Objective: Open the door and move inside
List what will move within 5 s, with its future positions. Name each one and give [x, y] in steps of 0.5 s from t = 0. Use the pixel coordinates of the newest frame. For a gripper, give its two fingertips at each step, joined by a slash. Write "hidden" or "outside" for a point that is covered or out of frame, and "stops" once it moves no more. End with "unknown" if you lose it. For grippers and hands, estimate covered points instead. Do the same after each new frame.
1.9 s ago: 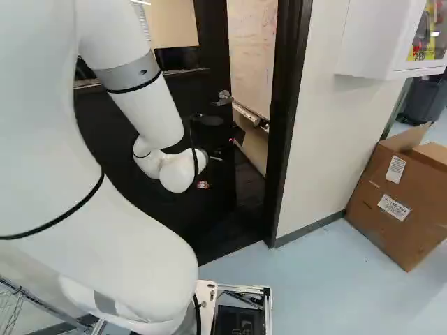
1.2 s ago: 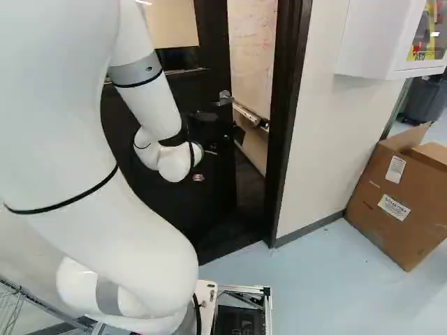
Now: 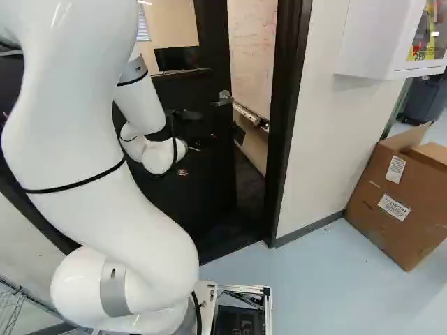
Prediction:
black door with window: [140, 126] [139, 126] [138, 125] [134, 125] [131, 124] [129, 123] [126, 122] [123, 122] [120, 122] [116, 121] [112, 121]
black robot gripper: [217, 139]/[212, 136] [210, 140]/[205, 137] [203, 140]/[198, 138] [196, 141]/[192, 138] [192, 141]/[188, 138] [189, 140]/[185, 137] [185, 140]/[181, 137] [181, 139]/[177, 136] [177, 138]/[173, 136] [172, 138]/[167, 135] [166, 138]/[162, 135]

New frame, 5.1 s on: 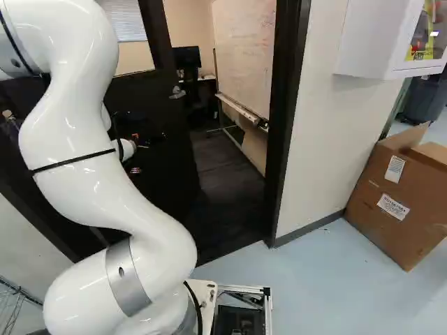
black door with window: [111, 121] [106, 120] [101, 120] [97, 120] [93, 119] [89, 119] [85, 119] [81, 120] [76, 121] [73, 121] [70, 122]
black robot gripper: [166, 137]/[161, 135] [159, 136]/[155, 134] [153, 136]/[149, 133] [148, 135]/[144, 132] [143, 134]/[139, 131] [138, 132]/[134, 130] [134, 131]/[130, 128] [130, 130]/[126, 128] [126, 130]/[122, 127] [122, 129]/[118, 126] [121, 128]/[117, 126]

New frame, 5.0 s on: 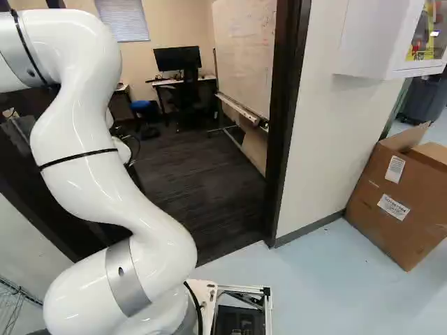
black robot gripper: [121, 128]/[117, 126] [131, 126]/[126, 124] [146, 125]/[142, 123] [158, 125]/[154, 122] [163, 125]/[159, 122] [175, 125]/[170, 123] [190, 129]/[185, 126] [208, 143]/[203, 139] [221, 154]/[214, 150] [226, 161]/[220, 157] [228, 163]/[221, 159]

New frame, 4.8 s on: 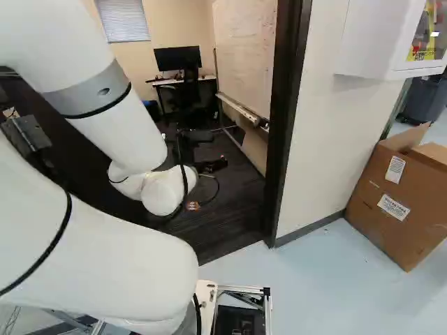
black door with window: [69, 122] [69, 122] [67, 124] [65, 128] [65, 134] [64, 140] [67, 148] [72, 156] [78, 164] [77, 171] [72, 177]

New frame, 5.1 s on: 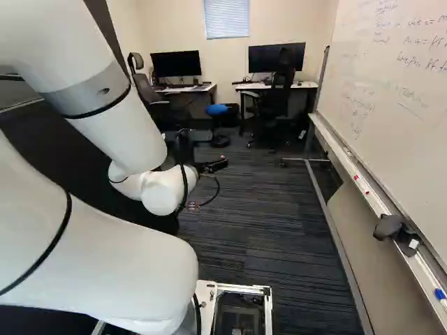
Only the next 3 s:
black door with window: [71, 179] [63, 188] [52, 199] [36, 214] [27, 227] [18, 241] [10, 251]

